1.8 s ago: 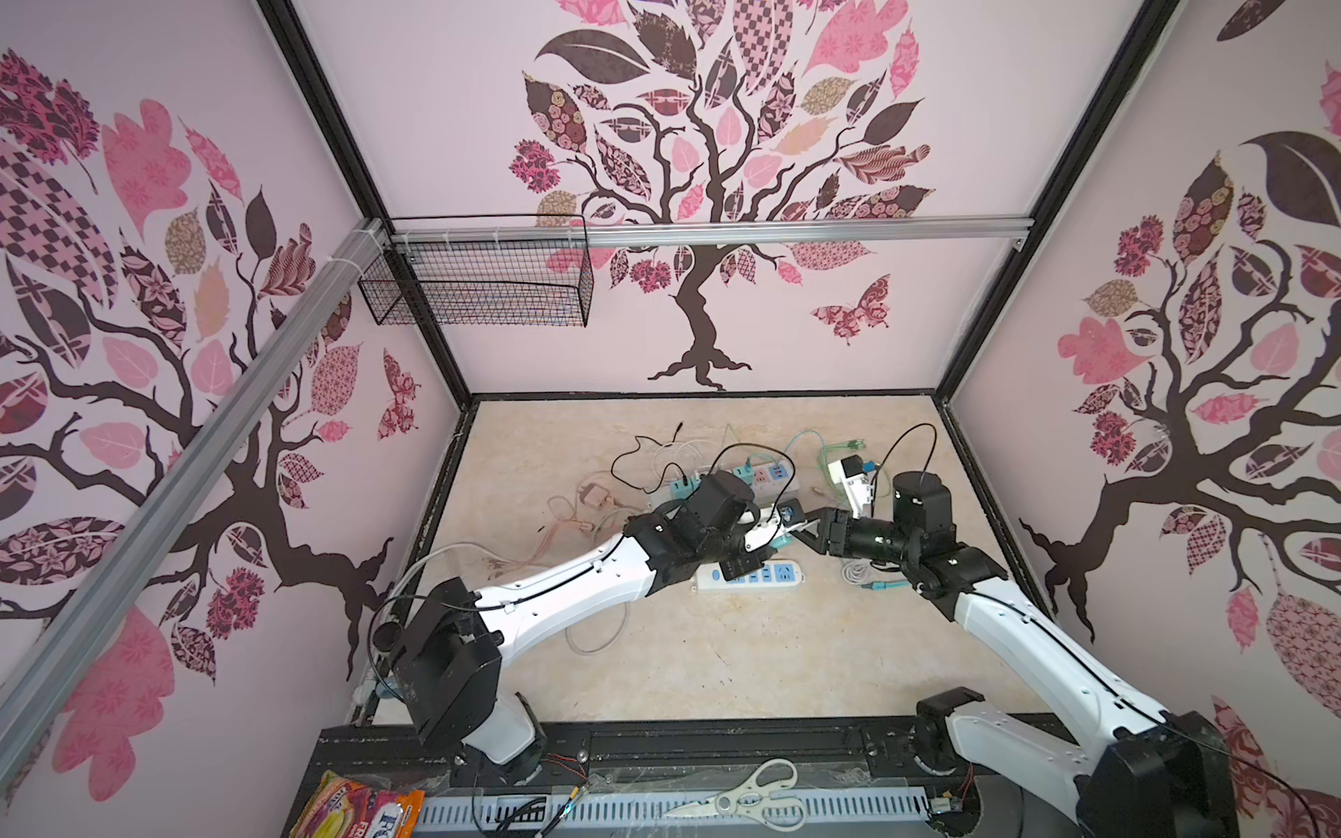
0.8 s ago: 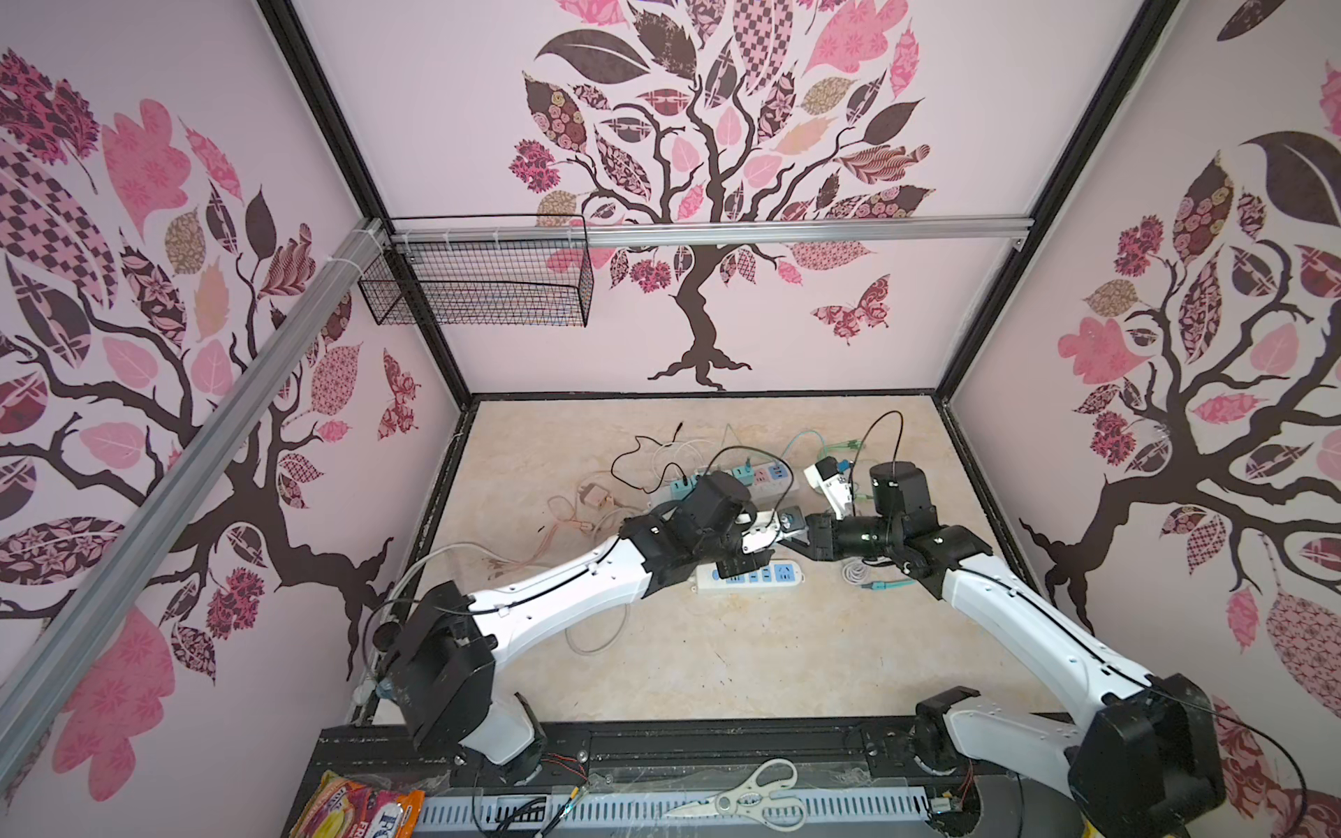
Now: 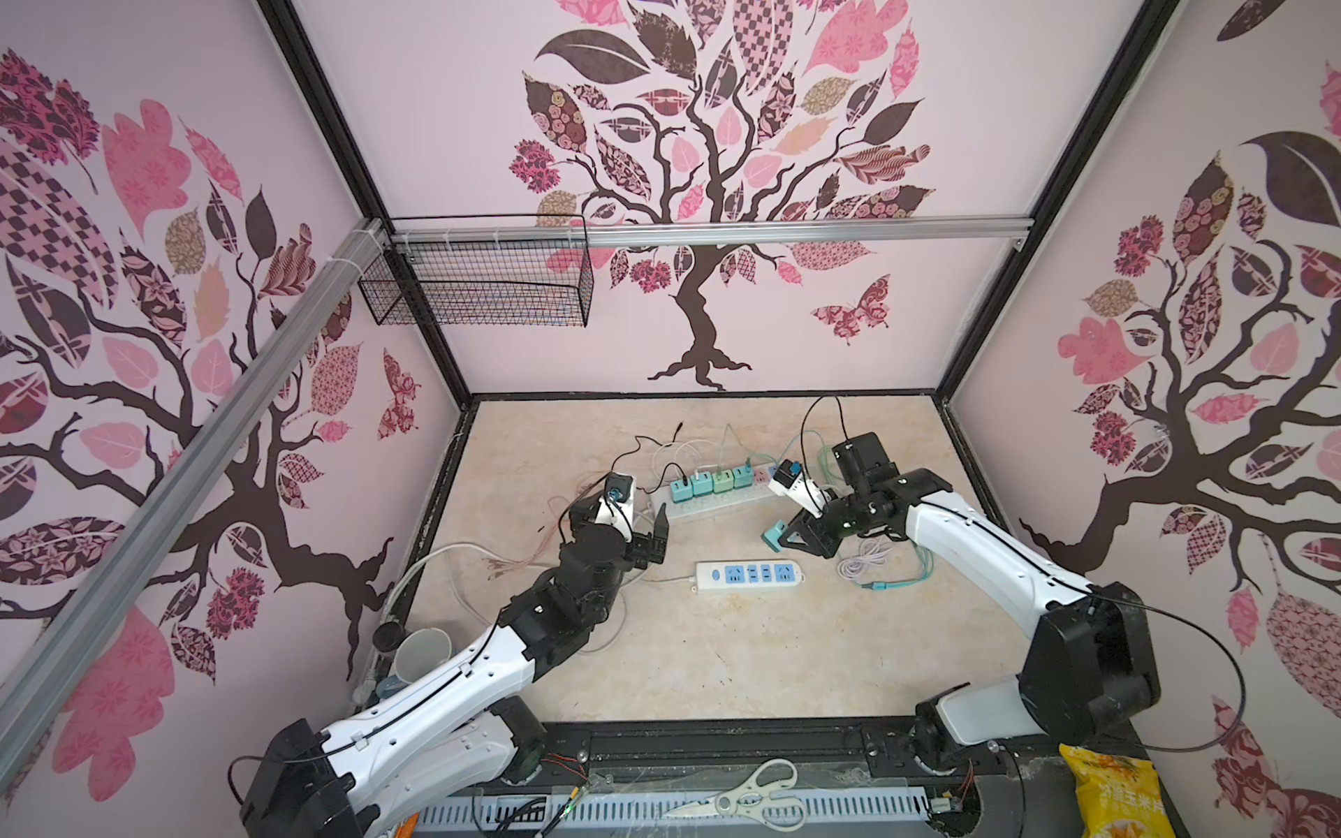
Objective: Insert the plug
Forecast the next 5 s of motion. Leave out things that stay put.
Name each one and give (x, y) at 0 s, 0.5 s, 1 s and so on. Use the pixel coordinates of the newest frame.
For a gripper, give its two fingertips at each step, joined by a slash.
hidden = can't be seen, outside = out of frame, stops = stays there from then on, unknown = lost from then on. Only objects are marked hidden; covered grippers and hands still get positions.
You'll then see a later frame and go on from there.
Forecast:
teal plug adapter: (775, 536) (781, 551) (787, 565) stops
robot's left gripper: (609, 494)/(665, 508) (590, 495)/(648, 500) (582, 497)/(641, 500) (582, 499)/(641, 502) (583, 500)/(641, 505) (583, 503)/(640, 507) (563, 509)/(619, 502) (549, 524)/(600, 506) (542, 517)/(588, 497) (564, 488)/(594, 477) (574, 494)/(595, 485)
robot's right gripper: (782, 542)/(787, 532) (802, 566)/(803, 553) (797, 576)/(796, 563) (792, 578)/(790, 565) (789, 578)/(788, 565) (803, 619)/(804, 570) (821, 644)/(823, 592) (775, 587)/(796, 536) (779, 499)/(825, 488) (799, 496)/(849, 489) (799, 499)/(850, 491)

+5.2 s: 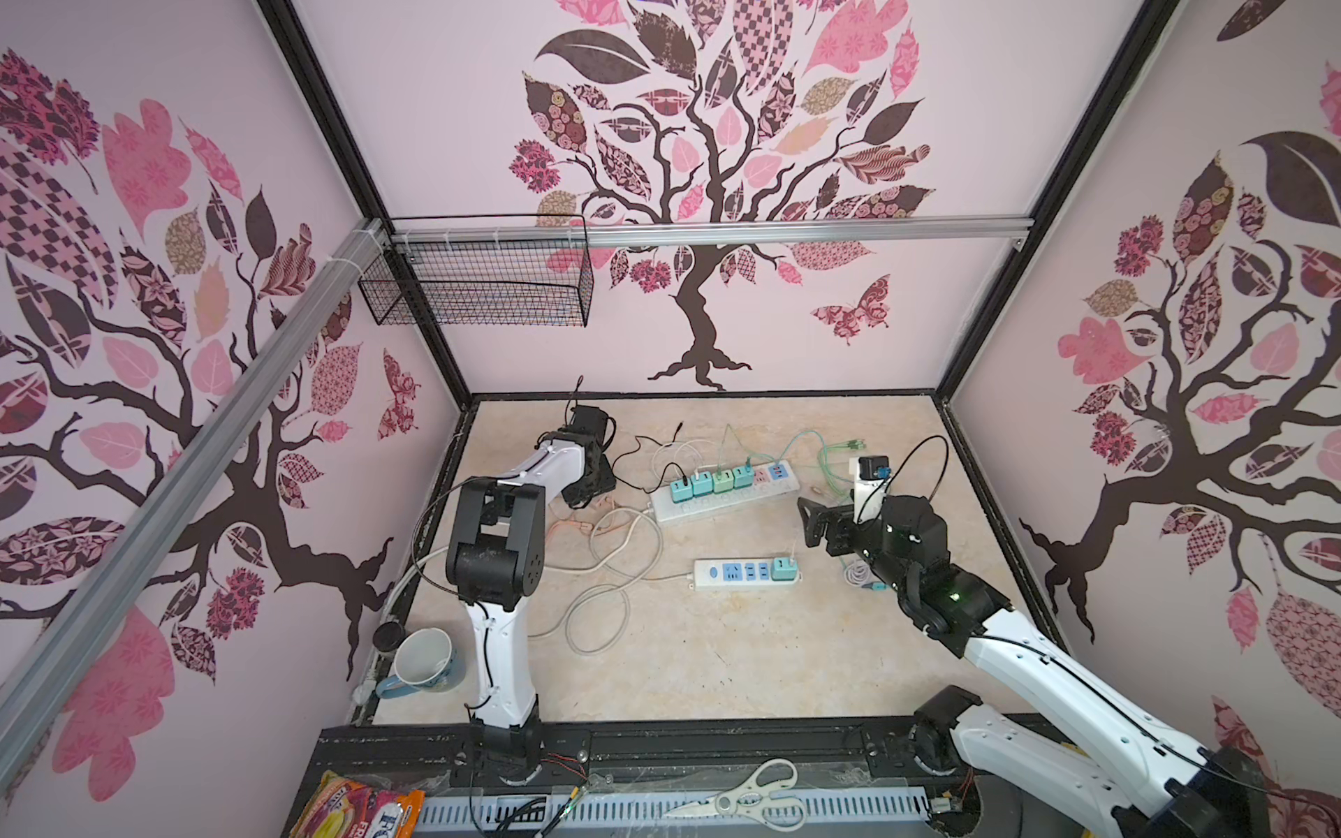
pink charging cable: (557, 532) (557, 532) (559, 534) (560, 538) (566, 542) (588, 541) (592, 540) (587, 539) (596, 548) (601, 554) (617, 563)
robot's left gripper: (578, 494)/(599, 485) (578, 491)/(596, 484) (575, 496)/(593, 489) (539, 497)/(559, 489) (539, 507)/(556, 492) (589, 509)/(596, 490) (590, 505)/(597, 485) (573, 479)/(584, 463) (584, 476)/(596, 461) (581, 480)/(595, 466) (464, 491)/(481, 474)
robot's right gripper: (798, 501)/(849, 493) (796, 505)/(847, 497) (786, 508)/(833, 497) (771, 515)/(813, 500) (755, 513)/(791, 496) (732, 512)/(759, 507) (652, 517)/(678, 503) (652, 507)/(683, 486) (621, 518)/(640, 488) (610, 479)/(612, 476) (672, 455)/(673, 454)

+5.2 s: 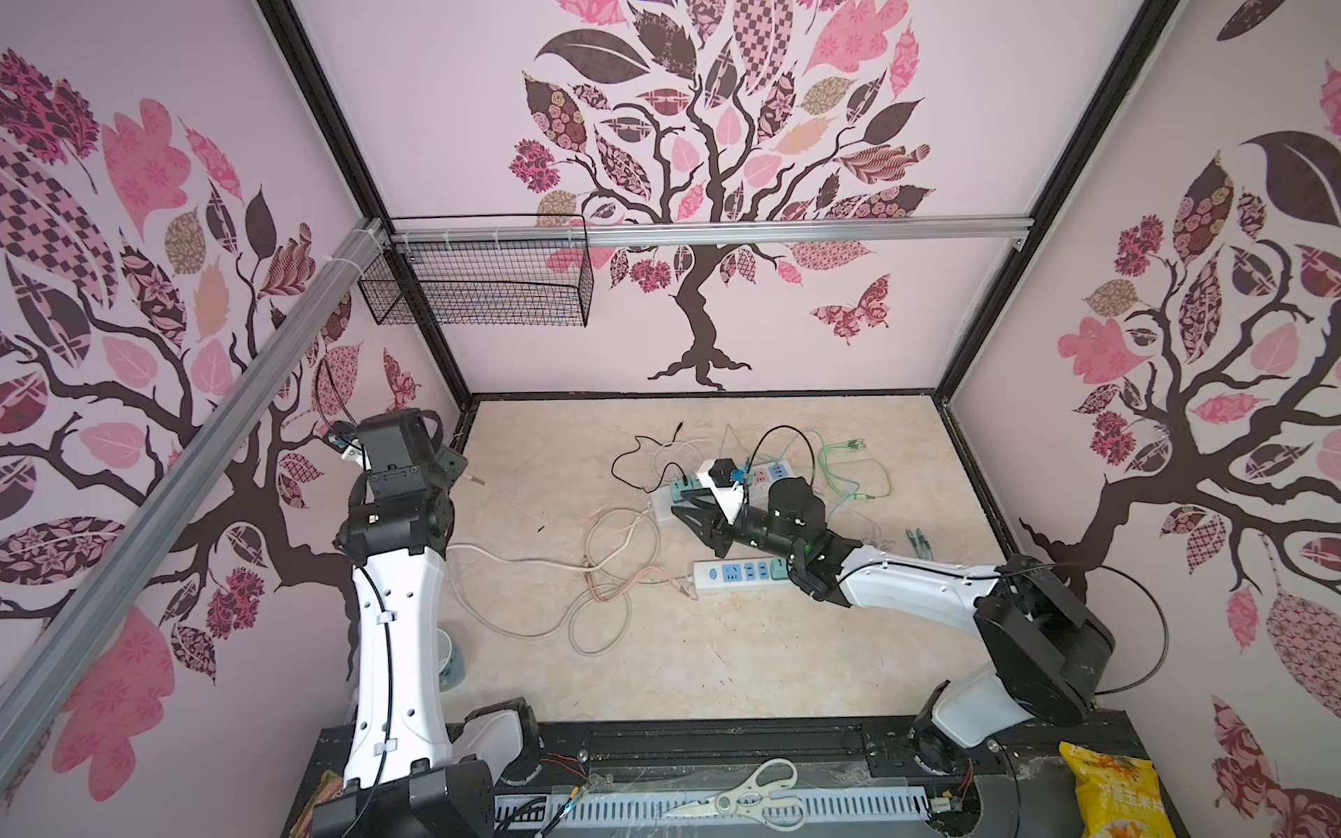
pink plug adapter: hidden (440, 446) hidden (585, 459) (598, 468) (600, 463) (595, 465) (595, 461) (601, 461) (628, 460) (643, 453)
robot's left gripper: (418, 473)/(434, 452) (409, 423)/(429, 405) (568, 435)/(590, 435) (554, 455)/(569, 439) (586, 474)/(586, 453) (591, 475)/(588, 454) (582, 475)/(578, 454) (586, 476)/(582, 455) (588, 477)/(585, 456) (561, 511)/(590, 471) (568, 553)/(614, 527)
robot's right gripper: (673, 509)/(682, 494) (679, 551)/(704, 506) (690, 493)/(722, 468) (666, 512)/(681, 480) (626, 520)/(633, 501) (596, 487)/(607, 474) (607, 490)/(621, 479) (590, 474)/(603, 462) (595, 472)/(600, 466) (627, 466)/(633, 461) (641, 457)/(648, 452)

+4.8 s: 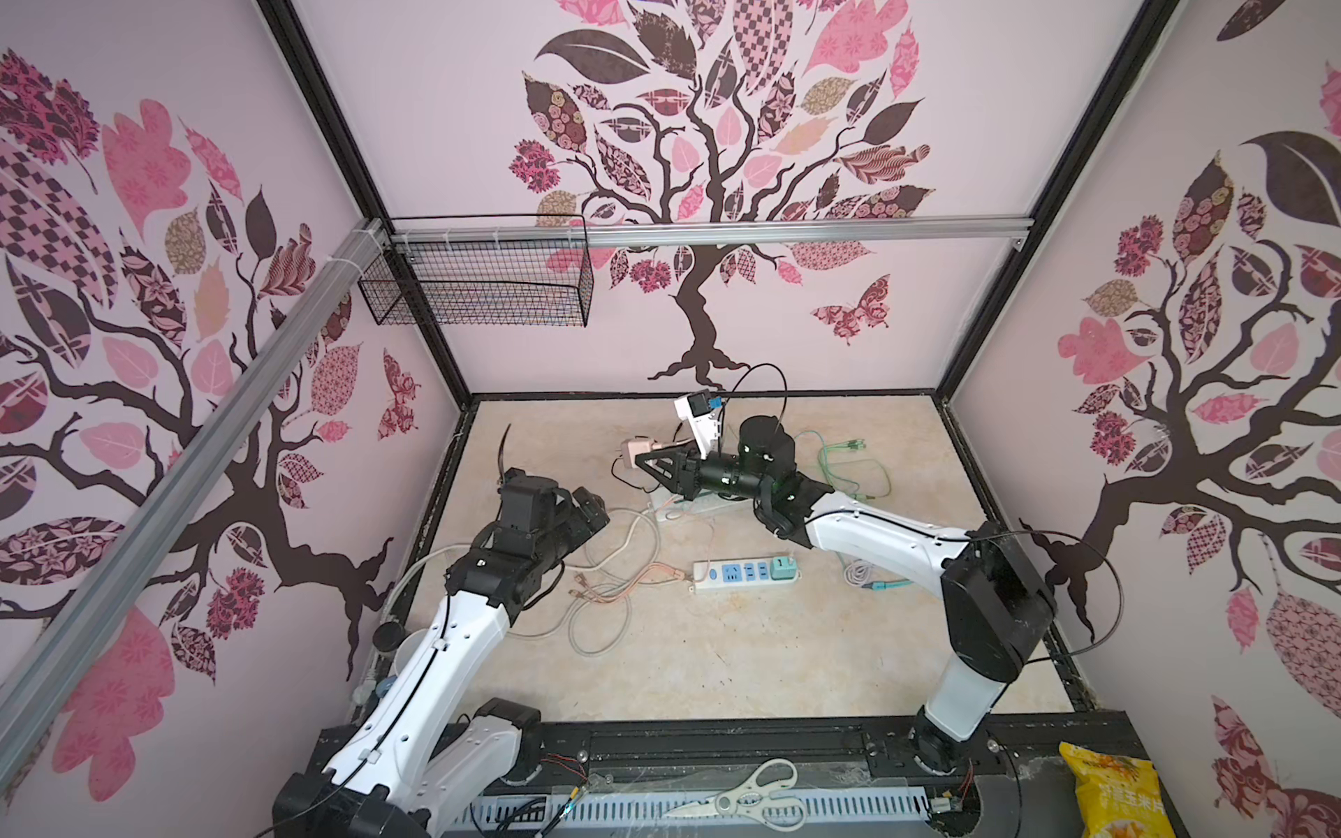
pink plug adapter: (639, 450) (646, 456) (653, 471) (654, 473) (656, 475) (659, 496) (665, 518) (702, 530) (737, 542) (732, 557) (730, 561)
pink charging cable: (631, 572) (636, 572) (639, 572) (639, 572) (643, 570) (617, 550) (588, 526) (568, 504) (549, 484) stops
robot's left gripper: (560, 534)/(601, 502) (577, 571)/(626, 550) (566, 612)/(607, 592) (581, 611)/(609, 595) (593, 609)/(597, 607) (558, 558)/(558, 558) (505, 489)/(505, 488) (365, 436)/(365, 435) (354, 441)/(355, 440) (371, 441)/(372, 440) (377, 441)/(378, 440)
robot's right gripper: (638, 458)/(644, 453) (645, 463)/(652, 458) (650, 476)/(657, 472) (650, 478)/(657, 473) (651, 481)/(659, 476) (658, 487)/(665, 477) (666, 532)/(668, 518) (702, 560)/(701, 545) (746, 554)/(745, 540) (743, 568)/(741, 555) (737, 571)/(735, 558)

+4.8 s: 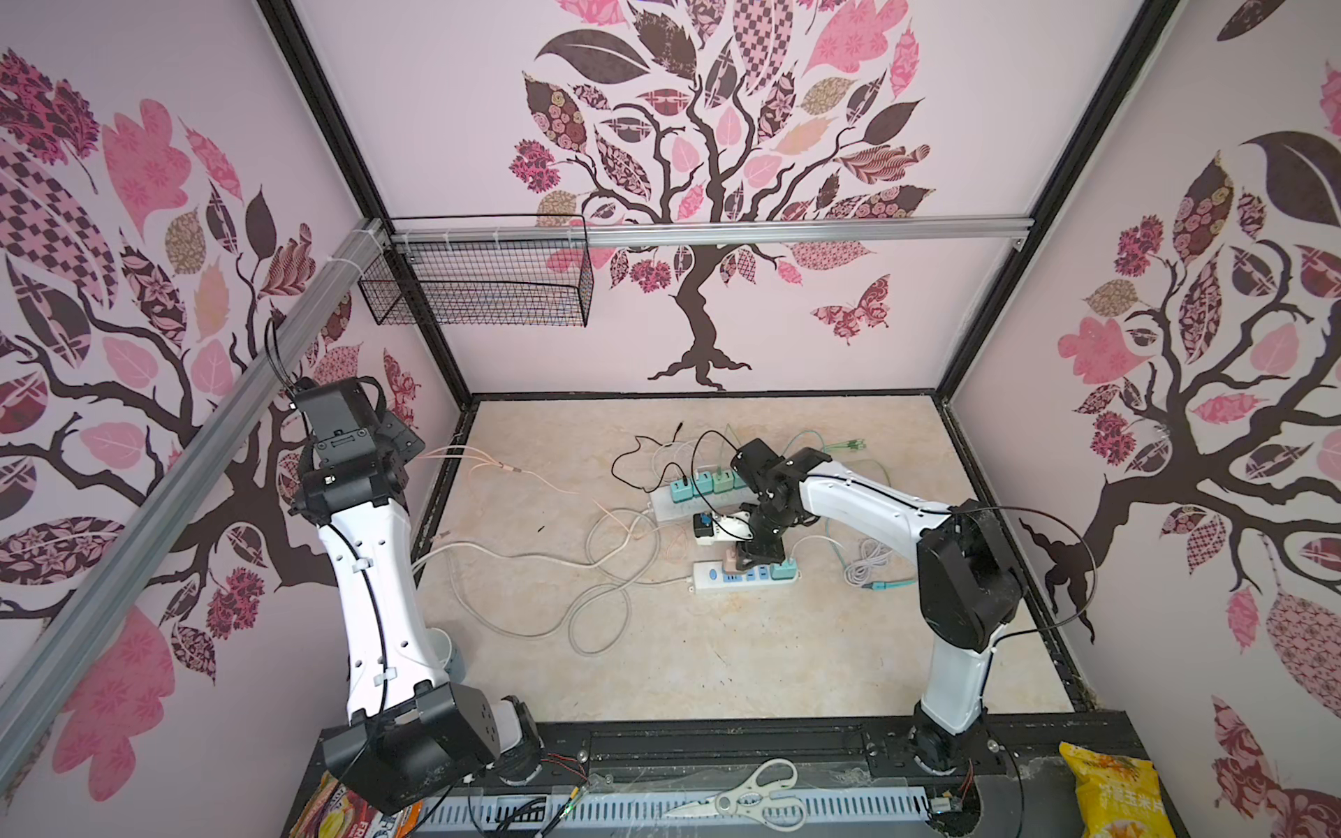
pink charging cable: (545, 484) (545, 484) (547, 484) (547, 484) (556, 485) (578, 497) (590, 525) (608, 520) (622, 521) (630, 523) (633, 524)
robot's left gripper: (377, 441)/(377, 441) (378, 441)/(379, 440) (382, 441)/(383, 440) (383, 441)/(383, 440) (399, 440)/(400, 440) (444, 437)/(444, 437) (417, 501)/(444, 476) (417, 551)/(459, 510) (460, 532)/(503, 505) (518, 503)/(565, 497) (515, 502)/(563, 496)
robot's right gripper: (740, 569)/(738, 556) (738, 571)/(736, 558) (741, 571)/(739, 557) (741, 575)/(738, 561) (739, 580)/(736, 566) (733, 585)/(734, 537) (792, 478)/(837, 442) (913, 487)/(971, 509) (902, 498)/(955, 519) (867, 501)/(919, 511) (866, 496)/(917, 506)

